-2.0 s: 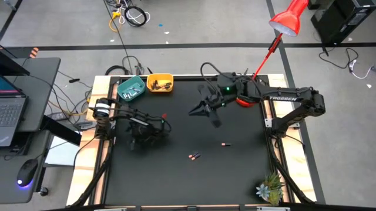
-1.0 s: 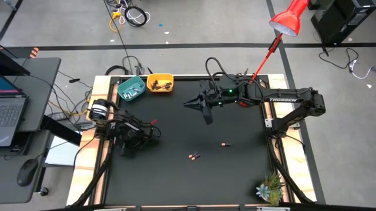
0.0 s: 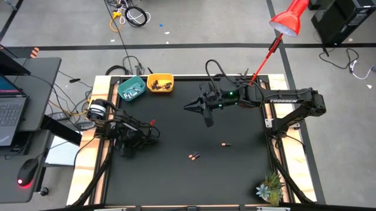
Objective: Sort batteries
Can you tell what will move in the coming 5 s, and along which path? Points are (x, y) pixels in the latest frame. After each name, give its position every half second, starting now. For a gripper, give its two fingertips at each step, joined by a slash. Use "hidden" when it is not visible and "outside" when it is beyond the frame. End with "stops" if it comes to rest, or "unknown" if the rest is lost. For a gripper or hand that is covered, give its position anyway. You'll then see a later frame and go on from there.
left gripper: (125, 147)/(130, 138) (126, 148)/(131, 139) (133, 147)/(137, 138) (130, 148)/(135, 140) (128, 149)/(133, 141) (126, 151)/(130, 142) (123, 150)/(128, 143) (121, 149)/(126, 141) stops

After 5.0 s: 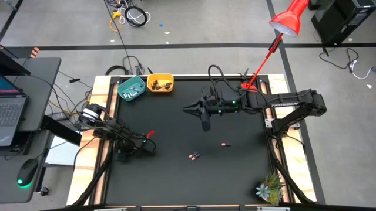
left gripper: (120, 148)/(125, 140) (120, 148)/(125, 141) (123, 147)/(127, 142) (126, 146)/(129, 141) (124, 145)/(127, 140) (123, 144)/(126, 140) (123, 144)/(125, 140) (126, 141)/(129, 138) (129, 139)/(132, 136) (135, 134)/(137, 131) (142, 124)/(145, 121)
right gripper: (183, 111)/(183, 108) (182, 110)/(182, 108) (182, 108)/(182, 106) (182, 108)/(182, 106) (182, 108)/(182, 106) (182, 107)/(182, 105) (183, 107)/(182, 104) (183, 106)/(182, 103) (183, 105)/(182, 102) (183, 105)/(182, 103) (192, 102)/(191, 100)

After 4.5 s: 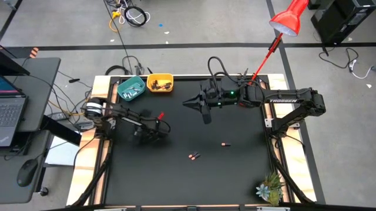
silver battery: (136, 132) hidden hidden hidden hidden hidden (175, 97) (175, 98) (176, 98) hidden (176, 98)
left gripper: (135, 134)/(137, 131) (142, 124)/(145, 121) (150, 114)/(152, 112) (154, 113)/(156, 110) (157, 111)/(159, 108) (164, 105)/(167, 103) (173, 99)/(176, 97) (174, 97)/(179, 95) (174, 97)/(182, 93) (180, 107)/(183, 99) (170, 110)/(172, 101)
right gripper: (183, 105)/(182, 103) (192, 102)/(191, 100) (200, 99)/(200, 97) (199, 99)/(199, 97) (191, 96)/(191, 94) (193, 94)/(193, 92) (197, 93)/(197, 91) (200, 93)/(200, 91) (202, 94)/(202, 91) (205, 98)/(204, 96) (191, 101)/(191, 99)

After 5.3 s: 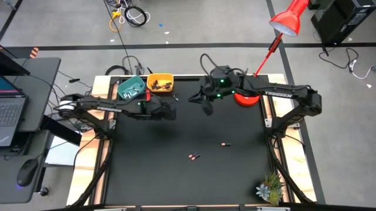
left gripper: (172, 108)/(174, 100) (172, 104)/(175, 96) (173, 102)/(177, 95) (173, 101)/(177, 95) (173, 101)/(177, 96) (173, 101)/(177, 96) (173, 100)/(177, 97) (174, 100)/(177, 97) (168, 100)/(171, 97) (159, 99)/(162, 97) (150, 97)/(153, 96)
right gripper: (188, 101)/(188, 99) (202, 94)/(202, 92) (204, 103)/(204, 100) (205, 103)/(204, 100) (205, 102)/(204, 99) (205, 102)/(204, 99) (205, 102)/(204, 99) (205, 102)/(204, 99) (204, 100)/(204, 98) stops

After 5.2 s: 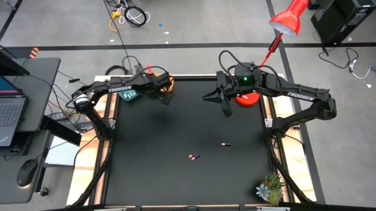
silver battery: hidden hidden (156, 98) (157, 99) (159, 100) (153, 103) (137, 100) (129, 94) stops
left gripper: (151, 97)/(154, 96) (155, 97)/(158, 97) (154, 96)/(158, 98) (156, 97)/(159, 99) (157, 98)/(161, 100) (152, 101)/(155, 102) (136, 98)/(140, 100) (130, 93)/(138, 93) (152, 101)/(160, 97) (175, 108)/(181, 101) (183, 122)/(191, 115)
right gripper: (203, 100)/(202, 97) (203, 100)/(202, 97) (203, 99)/(203, 97) (203, 98)/(203, 96) (203, 97)/(203, 95) (203, 99)/(203, 96) (204, 100)/(203, 98) (205, 107)/(205, 104) (215, 122)/(215, 116) (225, 138)/(225, 128) (225, 146)/(226, 137)

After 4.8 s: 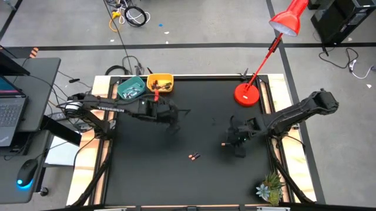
black and copper battery: (226, 144) (226, 144) (225, 144) (214, 120) (206, 108) (202, 100) (201, 97) hidden hidden (163, 88) (164, 88)
left gripper: (184, 117)/(191, 110) (183, 130)/(192, 121) (184, 133)/(196, 123) (201, 112)/(200, 106) (205, 105)/(202, 98) (203, 102)/(203, 95) (190, 93)/(189, 90) (167, 87)/(167, 84) (159, 87)/(163, 85) (163, 100)/(170, 96) (178, 145)/(183, 136)
right gripper: (225, 145)/(226, 135) (224, 148)/(226, 140) (224, 145)/(225, 142) (214, 123)/(215, 119) (205, 111)/(207, 107) (200, 104)/(203, 100) (204, 101)/(208, 94) (215, 102)/(219, 93) (223, 102)/(226, 94) (222, 88)/(225, 81) (220, 89)/(222, 82)

